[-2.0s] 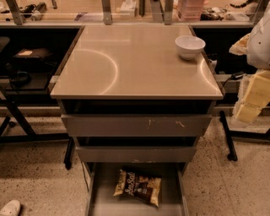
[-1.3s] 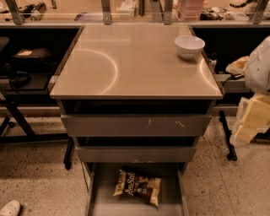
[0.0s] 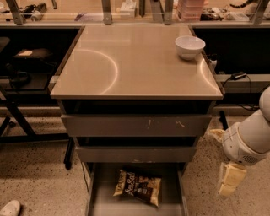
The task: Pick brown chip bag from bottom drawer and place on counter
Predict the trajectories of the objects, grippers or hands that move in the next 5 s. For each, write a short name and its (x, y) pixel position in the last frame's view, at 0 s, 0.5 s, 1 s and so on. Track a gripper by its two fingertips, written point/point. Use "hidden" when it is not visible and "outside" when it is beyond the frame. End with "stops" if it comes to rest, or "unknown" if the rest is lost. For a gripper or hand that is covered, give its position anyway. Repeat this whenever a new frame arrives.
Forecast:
robot gripper: (208, 132)/(221, 196) (204, 140)/(214, 199) (196, 152)/(202, 204) (189, 162)/(191, 208) (187, 166)/(189, 210) (182, 168)/(184, 211) (174, 168)/(170, 208) (167, 172)/(160, 209) (161, 171)/(154, 207) (154, 170)/(148, 205) (153, 171)/(148, 205)

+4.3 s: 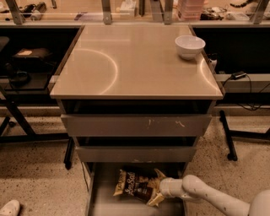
brown chip bag: (138, 187) (138, 187) (138, 187) (138, 187) (137, 187) (137, 187) (138, 189) (139, 191) (142, 196) (150, 203) (161, 207)
robot gripper: (155, 170)/(148, 205) (153, 171)/(148, 205) (152, 172)/(149, 206) (150, 175)/(149, 204) (149, 181)/(147, 197) (147, 185)/(146, 193) (147, 188)/(147, 194) (148, 190)/(147, 195) (151, 193)/(151, 198) (161, 199)/(161, 206) (174, 203)/(175, 210)

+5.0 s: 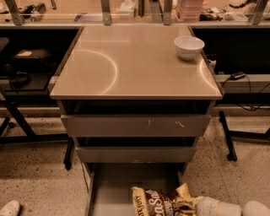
brown chip bag: (161, 207) (165, 197) (169, 187) (170, 170) (166, 139) (165, 105) (166, 91) (161, 92) (155, 83) (148, 60) (144, 48)
robot gripper: (174, 203)/(175, 210) (179, 193)/(180, 201) (184, 183)/(186, 191) (186, 164)/(188, 174) (184, 129)/(186, 140) (187, 91)/(189, 103) (191, 76)/(192, 89) (183, 79)/(184, 90) (173, 71)/(174, 82) (165, 48)/(164, 58) (161, 39)/(159, 47)

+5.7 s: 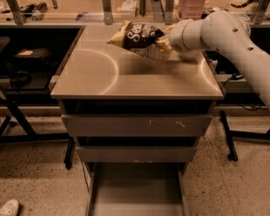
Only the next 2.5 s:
brown chip bag: (142, 40) (136, 50) (135, 57) (134, 58) stops
robot gripper: (159, 35)/(156, 43) (153, 43)/(150, 51) (152, 51)/(149, 60) (152, 51)/(149, 63) (152, 51)/(148, 67) (152, 50)/(148, 69)

